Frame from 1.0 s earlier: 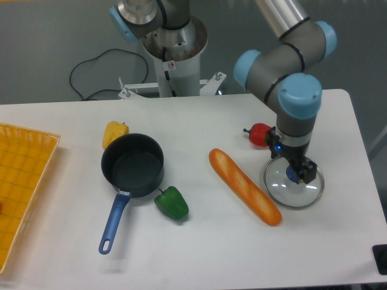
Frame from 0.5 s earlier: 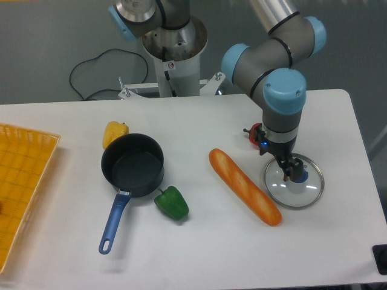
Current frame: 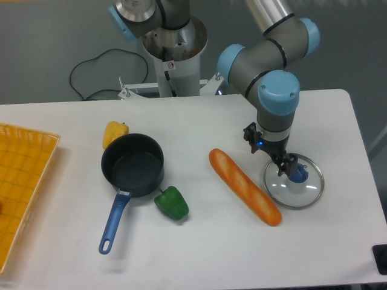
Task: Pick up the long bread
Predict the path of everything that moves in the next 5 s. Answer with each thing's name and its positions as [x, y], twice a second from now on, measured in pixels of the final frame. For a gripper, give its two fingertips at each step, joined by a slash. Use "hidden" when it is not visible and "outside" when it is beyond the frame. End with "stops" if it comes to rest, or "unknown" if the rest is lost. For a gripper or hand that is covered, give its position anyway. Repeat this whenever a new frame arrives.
gripper: [280, 172]/[254, 151] [285, 161]/[252, 156] [275, 179]/[242, 182] [268, 182]/[236, 186] [266, 184]/[235, 187] [273, 182]/[242, 186] [270, 184]/[240, 191] [278, 177]/[248, 187] [269, 179]/[240, 190] [262, 182]/[234, 194] [262, 182]/[234, 193]

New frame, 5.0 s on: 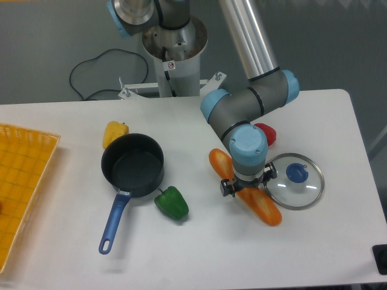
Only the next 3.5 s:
long bread: [245, 187] [245, 187] [245, 187] [246, 187] [246, 187] [237, 188] [218, 193] [195, 198]
gripper: [262, 182]/[234, 193] [261, 183]/[233, 193] [259, 182]/[233, 192] [254, 185]/[239, 191] [248, 187]/[244, 189] [238, 187]/[236, 188] [220, 193]/[217, 193] [191, 199]/[189, 198]

